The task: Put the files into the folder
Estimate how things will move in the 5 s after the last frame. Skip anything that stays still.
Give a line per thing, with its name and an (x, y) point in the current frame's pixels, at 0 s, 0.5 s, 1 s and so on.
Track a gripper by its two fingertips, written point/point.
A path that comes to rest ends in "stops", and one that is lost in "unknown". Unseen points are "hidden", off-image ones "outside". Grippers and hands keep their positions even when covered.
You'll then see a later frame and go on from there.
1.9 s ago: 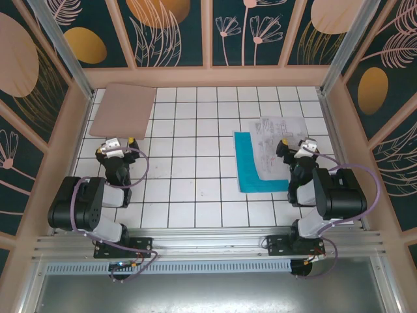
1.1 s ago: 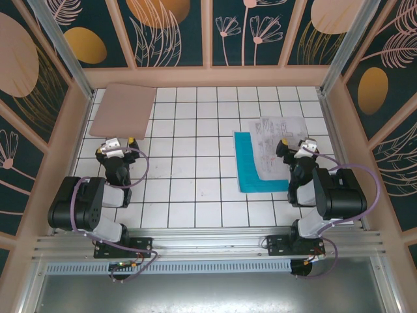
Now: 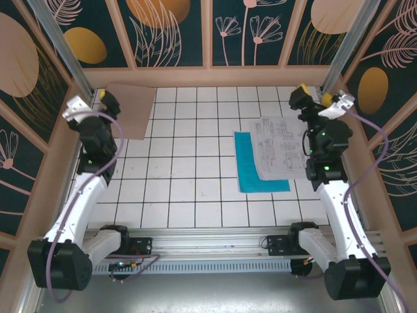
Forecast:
pinkish-brown folder: (124, 112) (124, 112) (124, 112) (125, 113) (140, 125) (158, 140) (177, 155) stops
robot's left gripper: (78, 110)/(101, 93) (115, 105)/(131, 96) (127, 112)/(139, 106) (136, 126)/(144, 121) (147, 140)/(155, 135) (179, 154)/(187, 149) (197, 167)/(206, 162) (153, 153)/(164, 146) (154, 161)/(165, 153) (156, 165)/(166, 155) (159, 170)/(169, 159)
robot's right gripper: (302, 86)/(324, 95) (257, 112)/(271, 123) (221, 116)/(232, 124) (219, 116)/(229, 123) (221, 123)/(231, 131) (228, 132)/(238, 141) (231, 140)/(241, 150) (223, 147)/(233, 156) (196, 154)/(207, 159) stops

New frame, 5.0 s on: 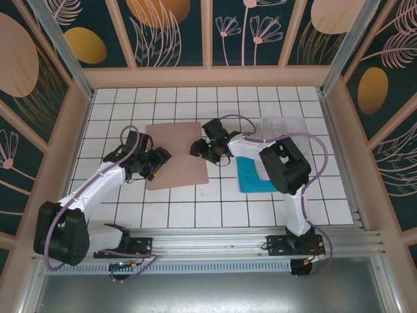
pinkish-brown folder: (177, 155) (177, 155) (177, 155) (177, 154) (178, 151) (179, 149) (180, 148) (182, 148) (184, 148) (186, 148) (187, 147)
robot's left gripper: (159, 171)/(169, 159) (164, 189)/(171, 173) (165, 191)/(171, 175) (165, 188)/(168, 176) (169, 176)/(171, 167) (173, 168)/(173, 168) (175, 170)/(175, 170) (175, 178)/(176, 170) (176, 154)/(185, 147) (202, 155)/(216, 159) (199, 159)/(211, 165)
robot's right gripper: (193, 154)/(204, 158) (194, 154)/(204, 159) (194, 154)/(204, 159) (194, 154)/(204, 159) (194, 153)/(204, 159) (195, 152)/(204, 159) (197, 145)/(202, 151) (201, 149)/(201, 149) (202, 147)/(202, 147) (203, 143)/(204, 143) (204, 143)/(204, 143)

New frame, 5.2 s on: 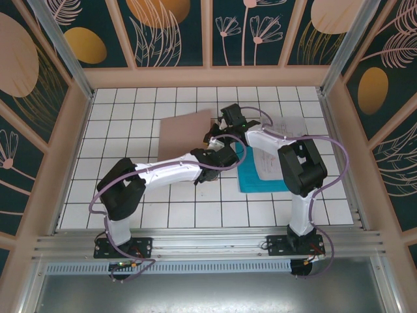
pinkish-brown folder: (188, 147) (190, 148) (196, 148) (196, 150) (186, 152) (175, 154) (173, 158) (173, 158) (173, 158) (175, 158) (181, 158)
robot's left gripper: (199, 160)/(206, 163) (199, 160)/(199, 160) (196, 155)/(197, 156) (188, 155)/(189, 155) (137, 161)/(145, 159) (116, 174)/(131, 162) (146, 149)/(158, 142) (170, 154)/(183, 153) (191, 148)/(201, 147) (202, 157)/(210, 158) (208, 159)/(216, 159)
robot's right gripper: (204, 143)/(204, 143) (199, 133)/(210, 142) (220, 136)/(224, 141) (208, 158)/(212, 161) (211, 163)/(214, 165) (212, 163)/(214, 165) (210, 161)/(214, 164) (221, 136)/(226, 141) (244, 144)/(249, 150) (272, 155)/(276, 162) (278, 166)/(282, 174)

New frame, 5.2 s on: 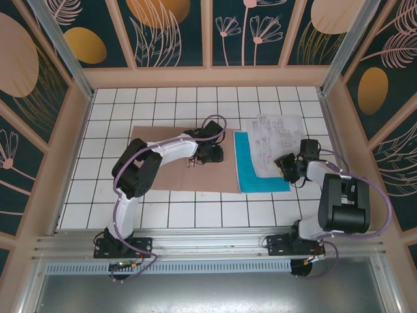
pinkish-brown folder: (184, 158) (194, 159) stops
white printed sheet: (283, 143) (273, 142) (271, 143) (266, 140) (254, 141) (252, 142) stops
white printed sheet: (275, 147) (265, 145) (264, 147) (259, 145) (248, 146) (245, 147) stops
turquoise file: (261, 161) (261, 161) (261, 161) (255, 158) (244, 160) (242, 161) stops
robot's left gripper: (211, 159)/(219, 159) (223, 159)/(229, 157) (222, 154)/(230, 152) (218, 163)/(225, 161) (216, 160)/(223, 158) (192, 155)/(202, 150) (193, 156)/(202, 152) (227, 146)/(234, 142) (227, 150)/(234, 147) (226, 154)/(233, 151) (227, 158)/(233, 155)
robot's right gripper: (276, 165)/(280, 173) (267, 164)/(271, 171) (275, 163)/(280, 174) (271, 171)/(276, 181) (260, 171)/(266, 181) (257, 173)/(262, 183) (253, 174)/(258, 185) (268, 160)/(272, 169) (269, 154)/(273, 162) stops

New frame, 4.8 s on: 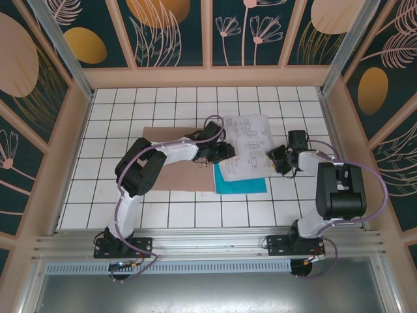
white printed sheet: (250, 144) (250, 144) (249, 143) (242, 141) (216, 140) (197, 147) (194, 148) (190, 149) (187, 150) stops
robot's left gripper: (225, 158)/(233, 155) (230, 158)/(235, 156) (232, 157)/(232, 157) (232, 149)/(232, 149) (198, 149)/(199, 149) (173, 158)/(174, 158) (167, 160)/(167, 160) (167, 159)/(168, 159) (167, 160)/(168, 160) (166, 165)/(167, 165) (165, 165)/(166, 165)
robot's right gripper: (269, 157)/(273, 165) (269, 157)/(273, 165) (268, 155)/(273, 164) (269, 144)/(277, 154) (251, 146)/(260, 155) (225, 150)/(234, 157) (207, 152)/(216, 158) (200, 154)/(208, 159) (198, 151)/(205, 155) (195, 147)/(200, 151) (194, 148)/(199, 151)

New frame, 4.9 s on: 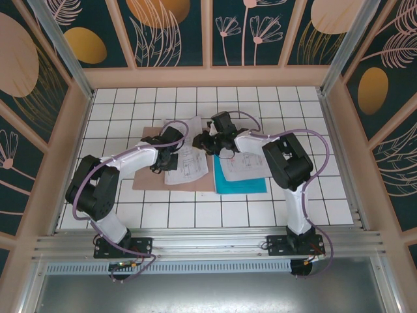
white printed sheet: (184, 151) (186, 150) (189, 146) (195, 129) (196, 132) (193, 136) (190, 141) (190, 145) (184, 149) (178, 151) (171, 152)
robot's left gripper: (165, 165)/(166, 165) (166, 163)/(167, 163) (152, 156)/(166, 153) (133, 171)/(148, 157) (133, 179)/(146, 160) (135, 182)/(147, 163) (135, 182)/(148, 163) (130, 181)/(143, 164) (130, 184)/(144, 167) stops
robot's right gripper: (193, 146)/(198, 149) (197, 152)/(200, 153) (203, 148)/(203, 148) (204, 133)/(204, 133) (205, 136)/(205, 136) (200, 144)/(201, 144) (198, 146)/(198, 146) (198, 149)/(199, 149) (196, 152)/(197, 152) (189, 152)/(189, 152) (184, 155)/(184, 155)

